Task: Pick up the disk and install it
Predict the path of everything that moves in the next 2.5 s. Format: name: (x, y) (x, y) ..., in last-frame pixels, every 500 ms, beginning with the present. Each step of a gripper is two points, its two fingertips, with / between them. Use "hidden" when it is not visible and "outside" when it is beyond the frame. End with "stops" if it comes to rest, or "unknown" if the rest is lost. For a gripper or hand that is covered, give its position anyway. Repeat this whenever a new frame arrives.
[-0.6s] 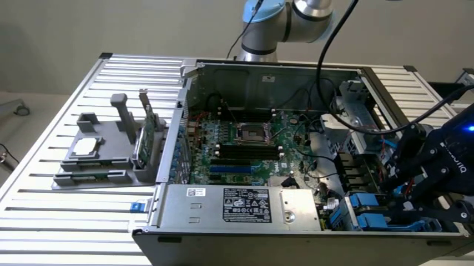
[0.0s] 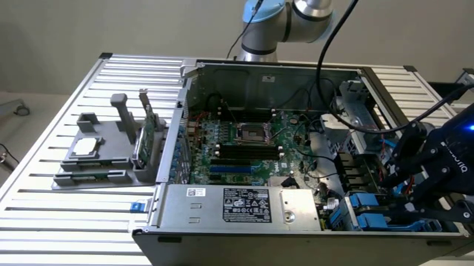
gripper: (395, 208)/(386, 187) (396, 207)/(387, 186) (395, 205)/(386, 184) (390, 201)/(383, 185) (380, 195)/(378, 191) (377, 193)/(377, 192)

